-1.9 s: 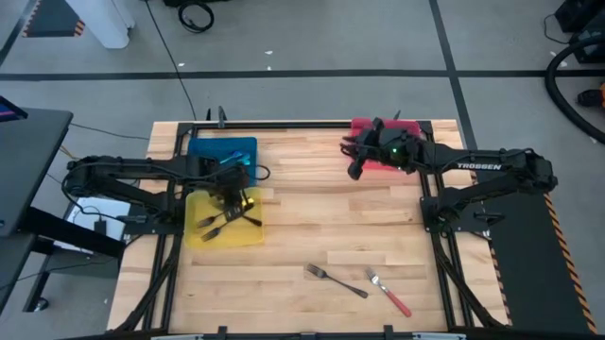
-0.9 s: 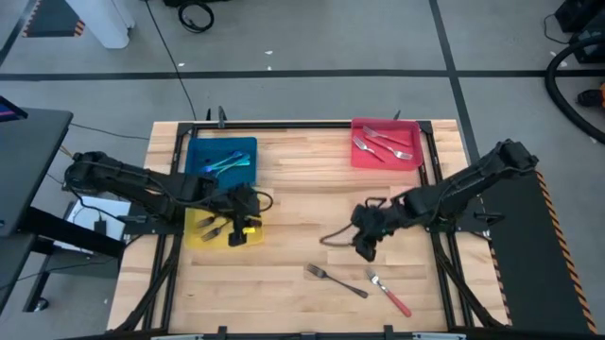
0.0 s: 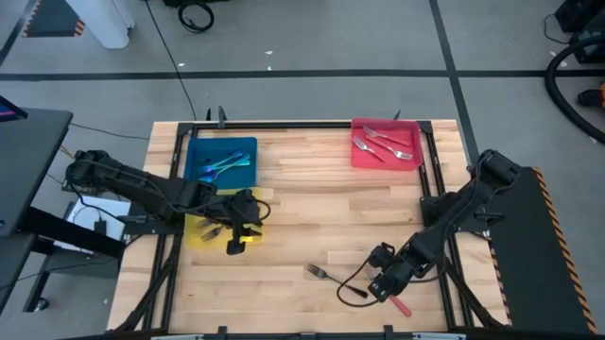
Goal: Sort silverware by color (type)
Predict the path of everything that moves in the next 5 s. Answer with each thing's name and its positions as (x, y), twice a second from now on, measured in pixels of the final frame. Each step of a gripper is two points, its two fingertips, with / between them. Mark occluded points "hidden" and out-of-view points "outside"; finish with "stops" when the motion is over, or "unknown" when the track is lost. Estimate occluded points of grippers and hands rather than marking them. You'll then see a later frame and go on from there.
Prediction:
pink-handled fork: (389, 293) (389, 293) (389, 294) (385, 263) (380, 212) (383, 166) (386, 145) stops
robot's left gripper: (263, 225)/(262, 234) (263, 225)/(262, 234) (263, 226)/(262, 235) (267, 222)/(266, 231) (271, 201)/(270, 210) (271, 186)/(271, 195) (276, 176)/(276, 185) (278, 168)/(278, 177) (275, 155)/(276, 164) (281, 161)/(281, 170) (301, 188)/(300, 197)
robot's right gripper: (380, 288)/(384, 284) (383, 290)/(387, 286) (384, 286)/(385, 285) (377, 265)/(377, 265) (375, 212)/(375, 212) (380, 165)/(380, 165) (386, 133)/(386, 133) (382, 139)/(382, 139) (384, 143)/(386, 141) (379, 137)/(382, 133) (377, 140)/(380, 136)

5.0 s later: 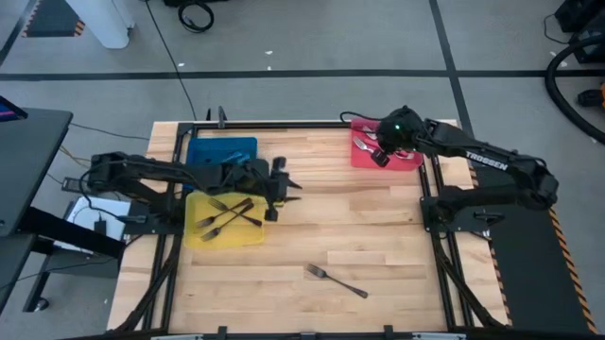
black fork: (337, 280) (337, 280) (337, 280) (337, 280) (337, 280) (337, 280) (334, 276) (328, 267) (311, 246) (280, 226) (247, 213)
robot's left gripper: (301, 188)/(300, 197) (324, 223)/(322, 232) (338, 259)/(334, 268) (337, 278)/(333, 286) (336, 273)/(333, 281) (335, 272)/(333, 279) (332, 273)/(332, 274) (324, 266)/(324, 266) (311, 246)/(311, 246) (278, 223)/(278, 223) (245, 215)/(245, 215)

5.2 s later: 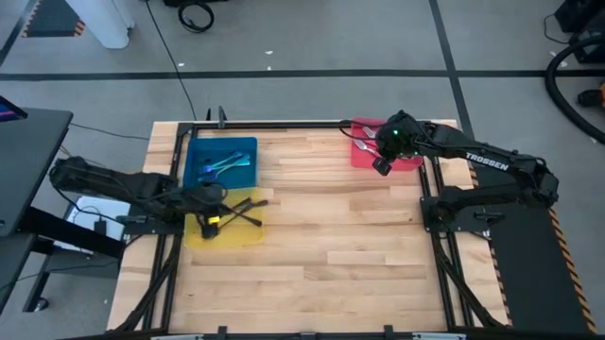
robot's left gripper: (233, 212)/(233, 212) (219, 209)/(220, 209) (221, 208)/(221, 208) (222, 207)/(223, 209) (230, 206)/(232, 210) (241, 195)/(242, 201) (226, 187)/(226, 194) (237, 204)/(236, 210) (237, 217)/(236, 223) (235, 226)/(233, 231) (236, 230)/(234, 236)
robot's right gripper: (376, 151)/(379, 147) (376, 151)/(379, 147) (373, 146)/(376, 143) (371, 143)/(374, 139) (369, 145)/(372, 141) (370, 146)/(371, 140) (387, 156)/(388, 151) (379, 172)/(379, 168) (375, 177)/(376, 172) (374, 183)/(374, 178) (371, 185)/(372, 181)

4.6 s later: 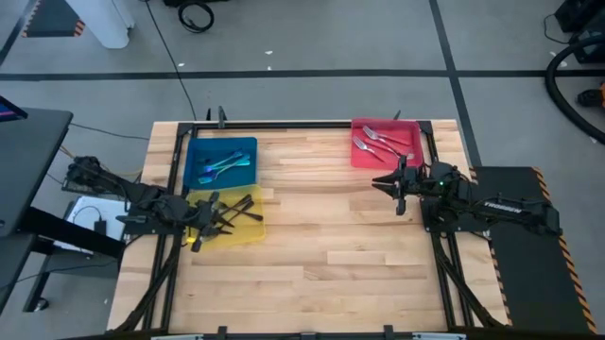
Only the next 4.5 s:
robot's left gripper: (234, 227)/(233, 233) (236, 231)/(234, 236) (237, 230)/(235, 236) (237, 227)/(235, 232) (234, 206)/(233, 211) (234, 194)/(233, 199) stops

